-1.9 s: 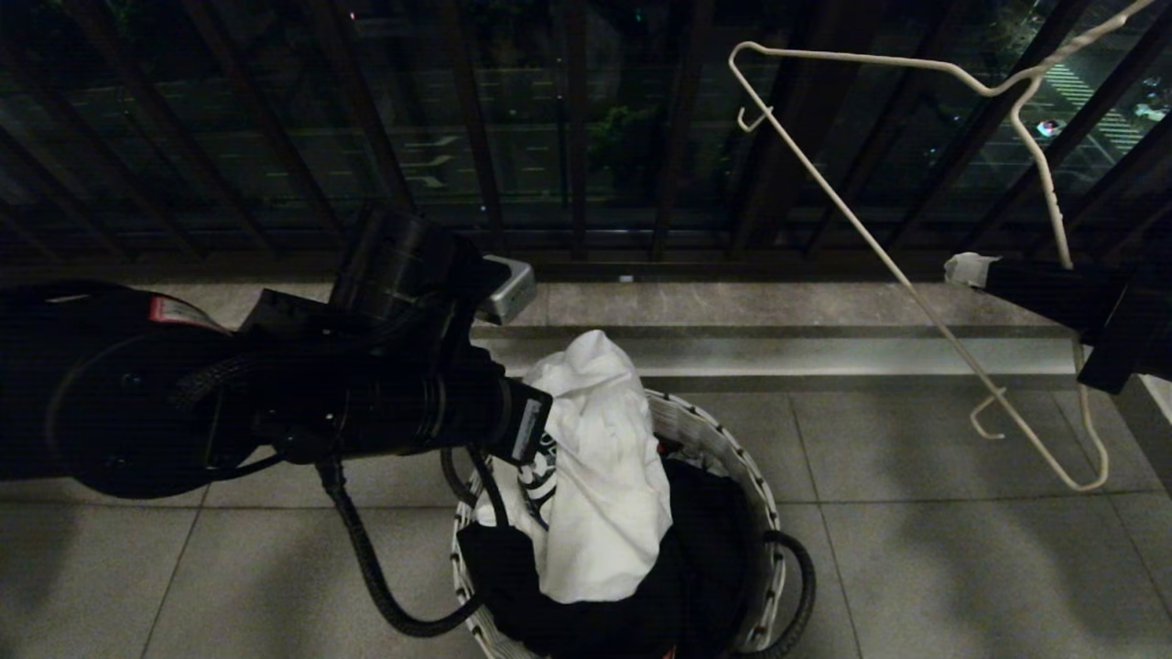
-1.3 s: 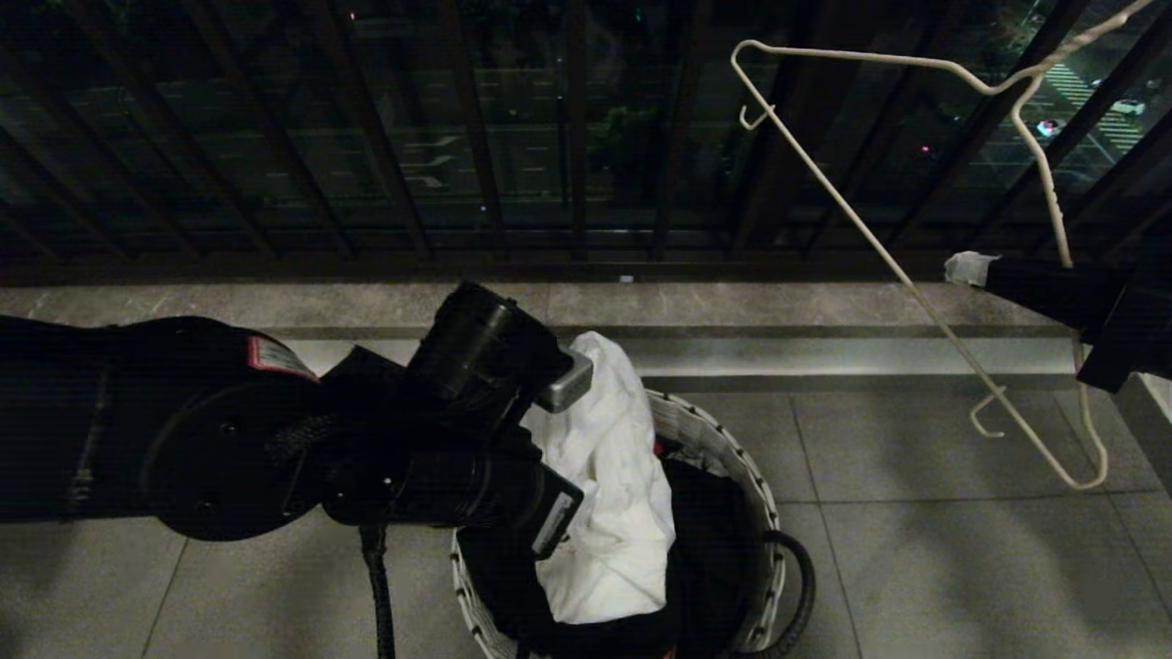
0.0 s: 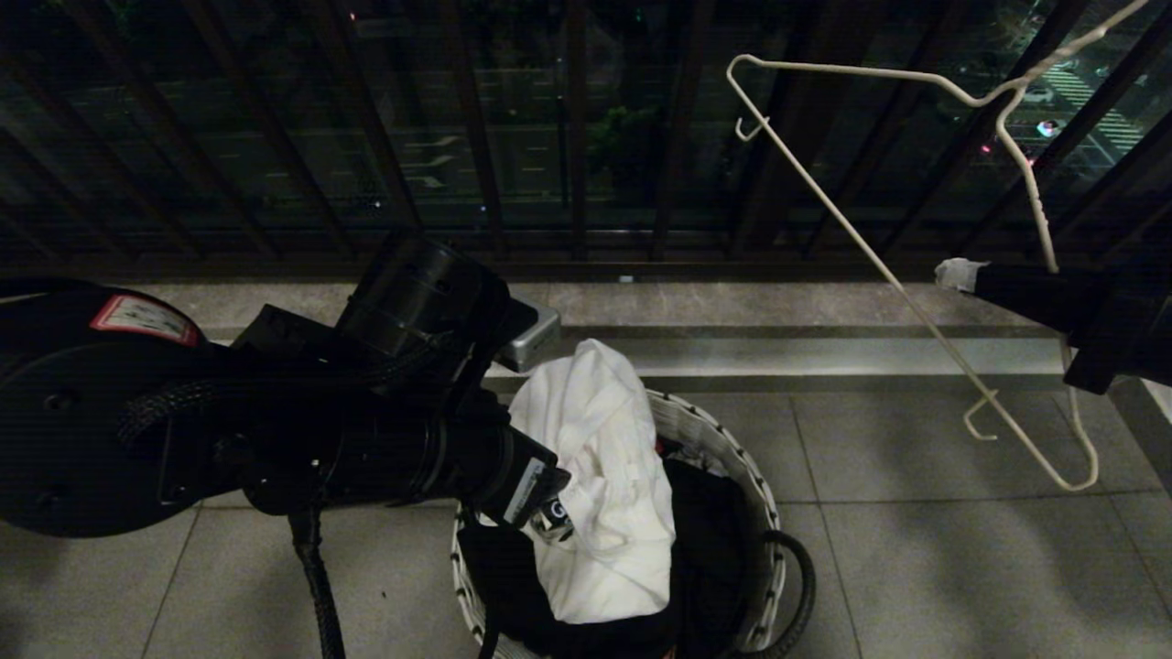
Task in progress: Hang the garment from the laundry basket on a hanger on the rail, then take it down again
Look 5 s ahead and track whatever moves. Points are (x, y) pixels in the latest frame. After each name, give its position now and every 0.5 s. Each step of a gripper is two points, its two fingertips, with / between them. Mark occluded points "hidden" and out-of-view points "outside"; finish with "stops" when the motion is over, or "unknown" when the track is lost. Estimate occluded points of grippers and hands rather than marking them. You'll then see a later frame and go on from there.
robot's left gripper: (506, 431)/(574, 475) (548, 440)/(551, 442) (562, 418)/(603, 448) (562, 399)/(617, 459) (526, 318)/(597, 371) (513, 328)/(589, 386) (540, 344)/(616, 401) (547, 330)/(618, 383) (543, 327)/(616, 378) (551, 335)/(594, 365) (566, 315)/(569, 316)

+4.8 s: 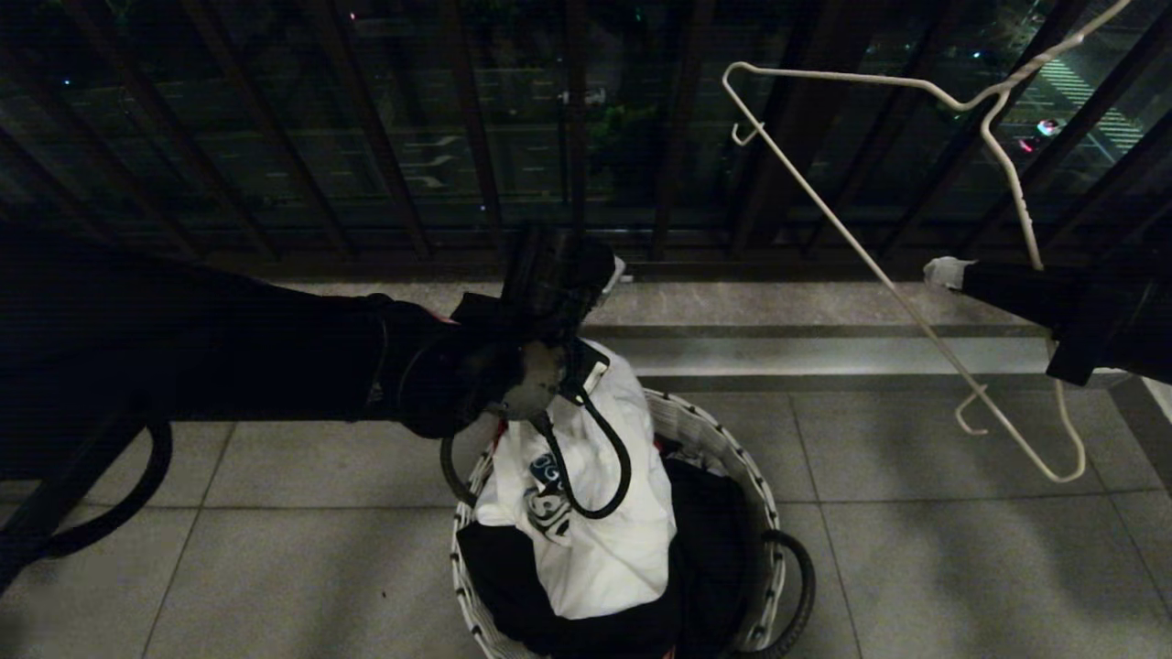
white printed T-shirt: (584, 480) (577, 453) (571, 428) (572, 416) (577, 418) (584, 427) (583, 431) (581, 434) (580, 436) (577, 440) (573, 447)
cream wire hanger: (934, 220) (939, 214) (945, 207) (955, 199) (954, 199) (942, 208) (936, 215) stops
robot's left gripper: (566, 336)/(569, 338) (558, 275)/(562, 276) (506, 197)/(511, 199) (517, 163)/(523, 165) (576, 206)/(581, 206) (601, 246)/(606, 247) (602, 245)/(607, 245) (594, 244)/(598, 244) (576, 238)/(580, 238) stops
robot's right gripper: (932, 276)/(935, 275) (937, 272)/(939, 271) (944, 266)/(946, 265) (956, 257)/(958, 256) (954, 258)/(956, 257) (941, 265)/(943, 264) (935, 269)/(938, 268) stops

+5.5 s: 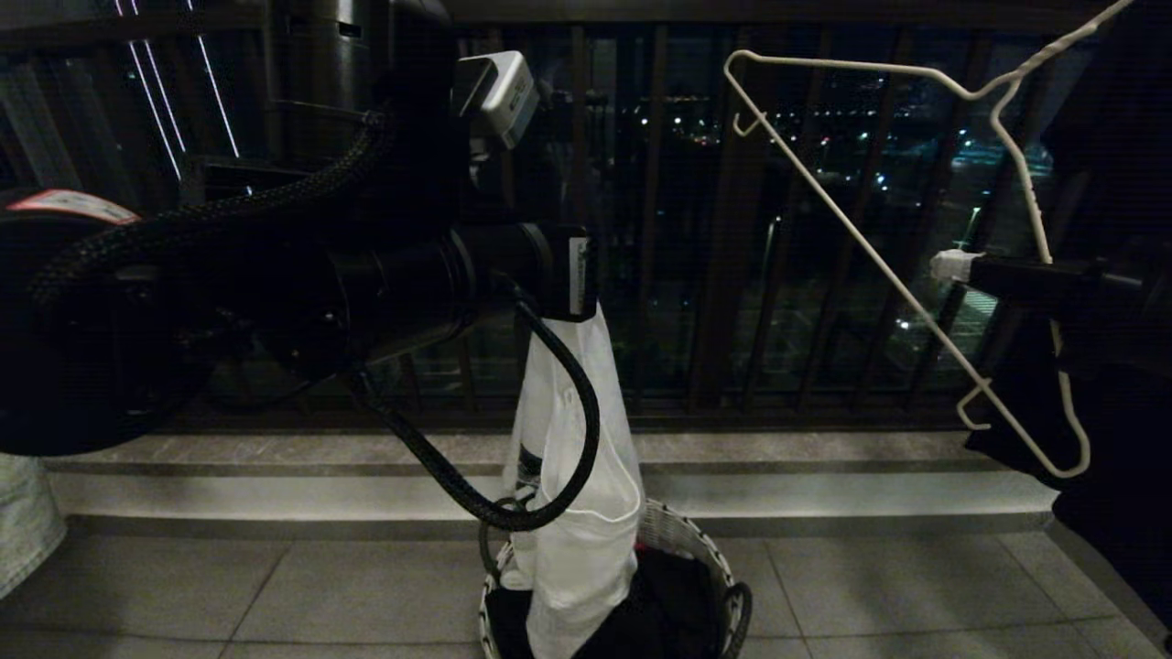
white printed T-shirt: (571, 461) (567, 462) (561, 451) (560, 438) (564, 436) (563, 430) (562, 427) (563, 425) (569, 426) stops
cream wire hanger: (938, 212) (931, 233) (923, 270) (911, 323) (886, 359) (858, 368) (830, 357) (805, 351) (801, 339) (797, 329) (791, 328)
robot's left gripper: (575, 249)/(579, 249) (560, 250)/(564, 251) (530, 217)/(534, 217) (530, 201)/(534, 201) (530, 200)/(533, 200) (534, 198)/(537, 197) (537, 192)/(540, 191) (537, 188)/(540, 187) (561, 188)/(565, 187) (549, 194)/(553, 194) (572, 206)/(576, 206)
robot's right gripper: (934, 270)/(936, 269) (933, 273)/(935, 272) (919, 319)/(921, 317) (919, 393)/(921, 390) (897, 459)/(897, 455) (871, 462)/(872, 459) (831, 435)/(832, 433) (808, 427)/(810, 425) (793, 396)/(795, 395) (800, 382)/(802, 380) (796, 373)/(799, 372)

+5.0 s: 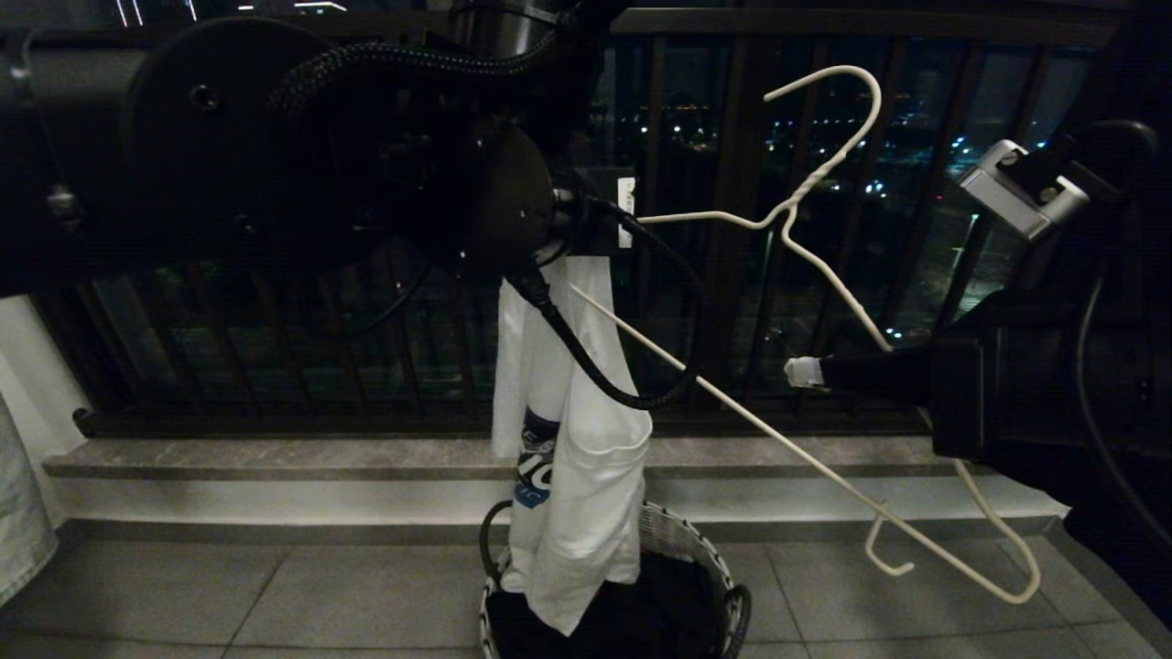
white printed T-shirt: (573, 430) (594, 439) (611, 436) (634, 436) (637, 434) stops
cream wire hanger: (791, 328) (785, 321) (752, 326) (736, 336) (732, 330) (728, 324) (723, 325) stops
robot's left gripper: (572, 206)/(576, 206) (621, 218)/(626, 218) (684, 227)/(689, 227) (721, 224)/(726, 224) (759, 232)/(765, 232) (770, 232)/(777, 232) (786, 223)/(792, 223) (773, 228)/(779, 228) (786, 237)/(792, 238) (787, 244)/(793, 244) (782, 252)/(787, 252)
robot's right gripper: (796, 373)/(799, 372) (791, 367)/(793, 366) (759, 365)/(762, 364) (746, 382)/(748, 381) (739, 378)/(741, 377) (729, 374)/(731, 373) (718, 376)/(721, 374) stops

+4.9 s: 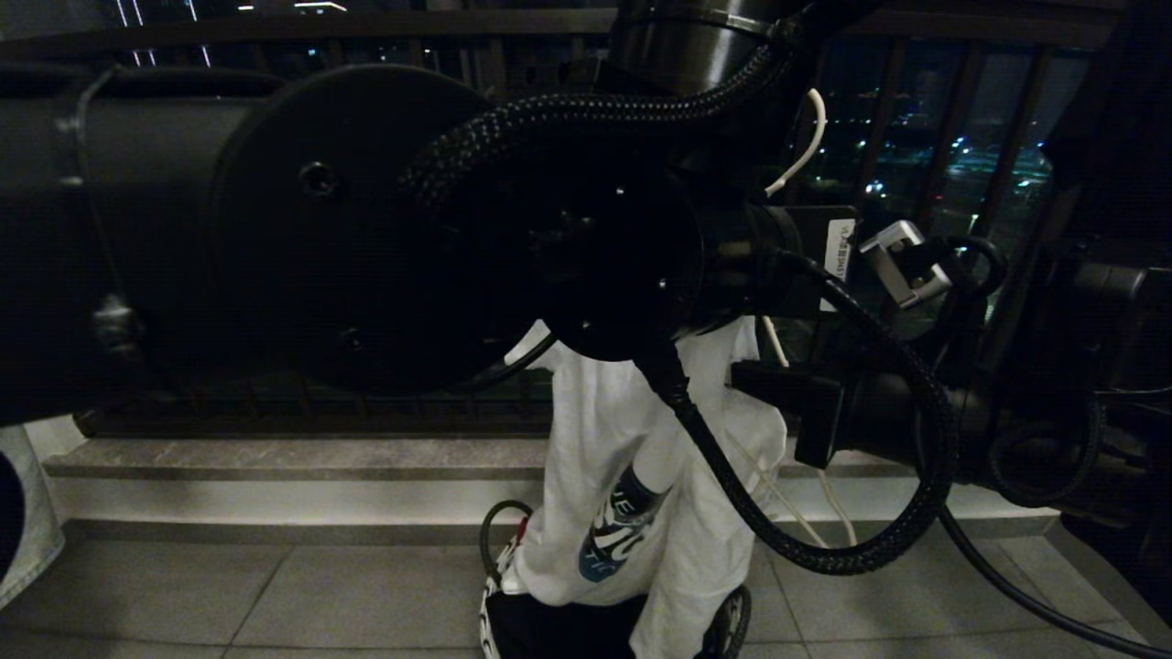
white printed T-shirt: (645, 436) (642, 437) (641, 436) (641, 432) (623, 430) (583, 448) (559, 483) (558, 494) stops
cream wire hanger: (718, 322) (717, 320) (716, 317) (718, 313) (690, 304) (638, 318) (620, 359) (616, 373) stops
robot's left gripper: (782, 251)/(788, 251) (734, 257)/(823, 263) (647, 285)/(777, 301) (494, 268)/(577, 272) (418, 221)/(422, 222) (404, 183)/(406, 185) (423, 237)/(424, 239) (464, 254)/(474, 282) (490, 246)/(507, 313) (530, 257)/(549, 336) (559, 271)/(575, 350)
robot's right gripper: (711, 371)/(714, 370) (712, 370)/(714, 368) (715, 366)/(718, 364) (718, 363)/(721, 362) (699, 343)/(701, 341) (652, 371)/(653, 370) (643, 421)/(644, 419) (641, 431)/(642, 429) stops

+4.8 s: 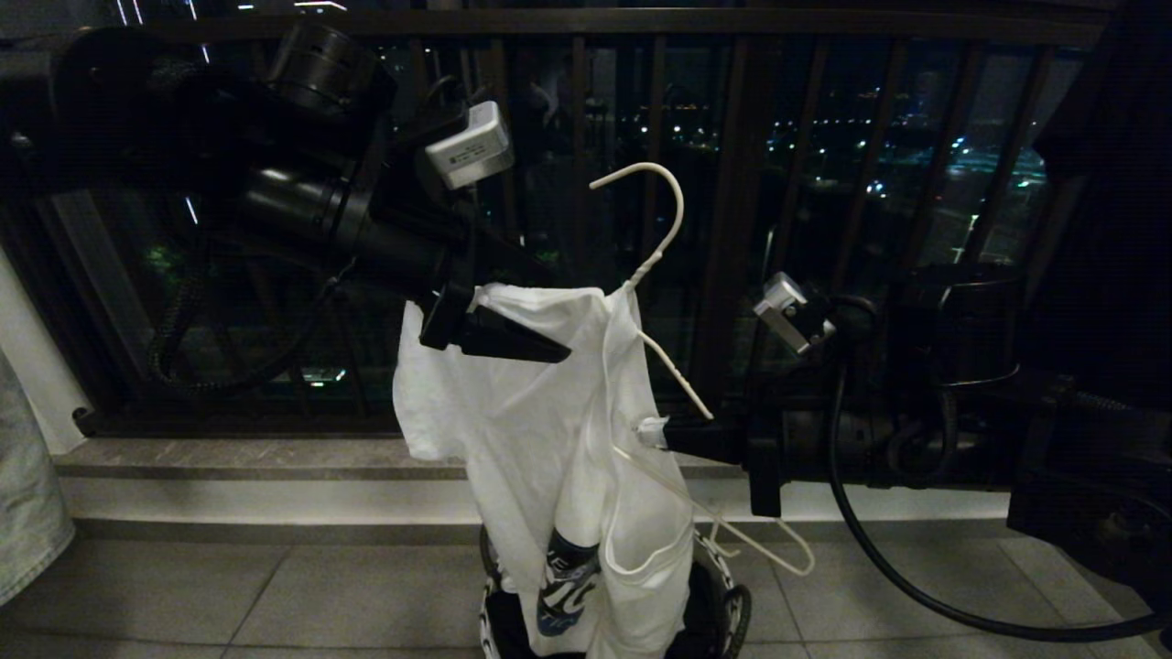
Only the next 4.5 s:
white printed T-shirt: (559, 500) (559, 503) (554, 521) (553, 525) (554, 523) (557, 520) (559, 517) (558, 516) (556, 518) (546, 523)
cream wire hanger: (615, 377) (615, 381) (614, 402) (613, 406) (614, 403) stops
robot's left gripper: (551, 267)/(567, 347) (566, 272)/(582, 351) (574, 302)/(587, 383) (577, 312)/(589, 392) (580, 319)/(592, 397) (579, 320)/(592, 397) (575, 321)/(587, 396) (577, 322)/(589, 398) (578, 335)/(585, 378) (581, 350)/(582, 358)
robot's right gripper: (642, 436)/(644, 434) (643, 439)/(644, 436) (643, 462)/(645, 459) (645, 466)/(646, 463) (645, 462)/(646, 459) (648, 457)/(649, 454) (652, 451)/(653, 448) (654, 447)/(655, 444) stops

